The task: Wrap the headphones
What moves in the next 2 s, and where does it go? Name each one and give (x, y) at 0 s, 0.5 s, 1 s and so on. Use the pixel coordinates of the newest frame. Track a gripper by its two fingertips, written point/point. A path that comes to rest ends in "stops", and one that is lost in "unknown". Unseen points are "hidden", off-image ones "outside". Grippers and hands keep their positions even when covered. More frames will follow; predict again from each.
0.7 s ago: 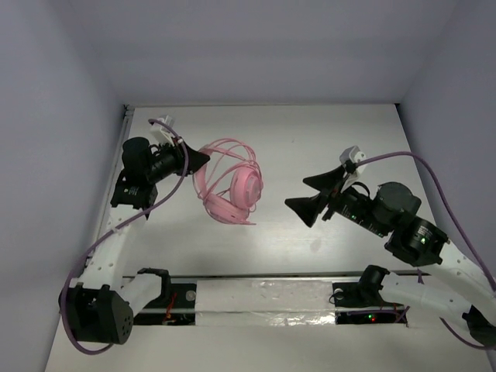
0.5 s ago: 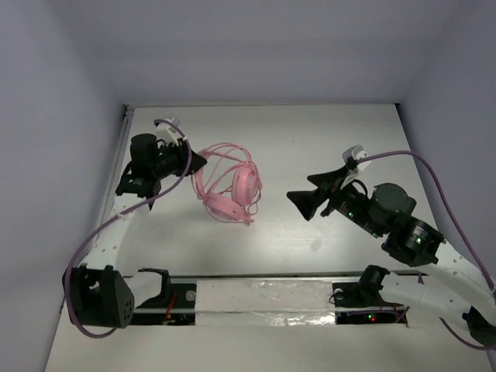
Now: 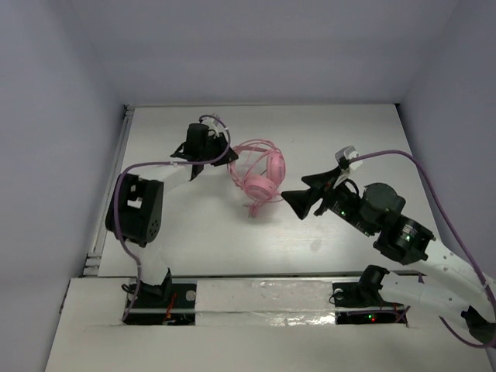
pink headphones with cable: (258, 174) (281, 173) (285, 178) stops
robot's left gripper: (234, 157)/(238, 156) (258, 161)/(262, 160) (248, 149)/(270, 143) (221, 114)/(250, 111) (157, 148)/(190, 143)
robot's right gripper: (283, 190)/(302, 177) (283, 187)/(302, 175) (287, 183)/(308, 172) (334, 163)/(351, 160) (360, 170)/(371, 173)

